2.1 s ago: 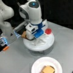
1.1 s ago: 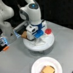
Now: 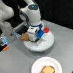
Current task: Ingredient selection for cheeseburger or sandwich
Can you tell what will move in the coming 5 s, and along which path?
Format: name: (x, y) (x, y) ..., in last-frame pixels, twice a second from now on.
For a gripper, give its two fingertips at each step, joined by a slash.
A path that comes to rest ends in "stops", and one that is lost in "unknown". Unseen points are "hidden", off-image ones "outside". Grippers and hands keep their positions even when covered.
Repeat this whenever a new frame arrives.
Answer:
brown bread slice: (25, 37) (26, 39) (26, 41) (27, 43) (28, 43) (29, 44) (29, 45) stops
red tomato slice: (46, 30) (44, 30) (41, 29) (39, 29) (37, 29) (36, 30) (35, 30) stops
green lettuce slice: hidden hidden hidden (28, 34) (27, 35) (26, 36) (26, 36) (26, 36) (26, 36) (26, 36) hidden
gripper: (36, 41)/(41, 35) (37, 41)/(39, 35) (38, 41)/(39, 35) (39, 41)/(38, 35) (40, 40)/(37, 35) (41, 40)/(36, 35) (39, 37)/(36, 32) (38, 35)/(36, 30) (33, 33)/(32, 27) (30, 35)/(31, 28) (27, 39)/(29, 30)

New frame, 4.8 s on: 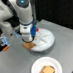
gripper: (29, 38)/(30, 29) (23, 40)/(27, 31) (20, 42)/(24, 32) (22, 42)/(25, 33) (22, 47)/(25, 37) (23, 52)/(26, 42) (22, 55)/(25, 46) (22, 53)/(25, 45) (24, 51)/(27, 43) (25, 50)/(28, 42) (26, 49)/(29, 41)

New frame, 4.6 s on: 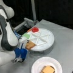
brown bread slice: (29, 45) (29, 45) (29, 45) (29, 45) (29, 44) (29, 44) (29, 43) (28, 40) (31, 40) (38, 45) (42, 53)
gripper: (26, 50)/(28, 42) (26, 49)/(29, 41) (26, 48)/(28, 40) (26, 47)/(28, 40) (27, 45)/(28, 42) (27, 44)/(27, 43) (27, 43)/(27, 42) (26, 39)/(26, 38) (27, 39)/(27, 38) (36, 45)/(36, 44) (38, 53)/(39, 52)

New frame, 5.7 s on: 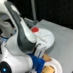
brown bread slice: (45, 58) (48, 62) (49, 65) (49, 66) (49, 68) (49, 69) stops
gripper: (42, 58)/(43, 56) (44, 61)/(45, 60) (46, 65)/(46, 64) (46, 67)/(46, 66) (46, 68)/(46, 66) (45, 69)/(45, 68) (45, 69)/(45, 68) (45, 69)/(45, 68) (44, 71)/(46, 66) outside/(47, 64) outside/(46, 64)

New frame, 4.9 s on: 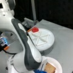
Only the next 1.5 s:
gripper: outside/(47, 64) outside/(45, 65) outside/(44, 61) (37, 62)/(44, 51)

